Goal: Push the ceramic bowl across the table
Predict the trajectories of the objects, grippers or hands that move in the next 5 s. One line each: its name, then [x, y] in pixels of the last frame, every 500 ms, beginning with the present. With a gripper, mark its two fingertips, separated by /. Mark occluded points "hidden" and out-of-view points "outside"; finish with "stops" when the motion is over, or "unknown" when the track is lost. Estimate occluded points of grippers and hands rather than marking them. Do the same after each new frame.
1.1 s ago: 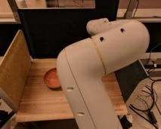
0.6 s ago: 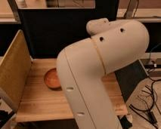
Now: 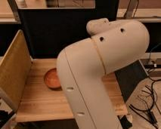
robot gripper: [97, 59]/[94, 58] [97, 59]/[94, 58] [97, 59]/[94, 58] [86, 61]/[84, 60] [82, 64]/[79, 63] [79, 67]/[76, 66] [77, 71]/[74, 70] [75, 76]/[73, 75] [74, 80]/[71, 79] [64, 81]/[61, 80] [58, 82]/[55, 81]

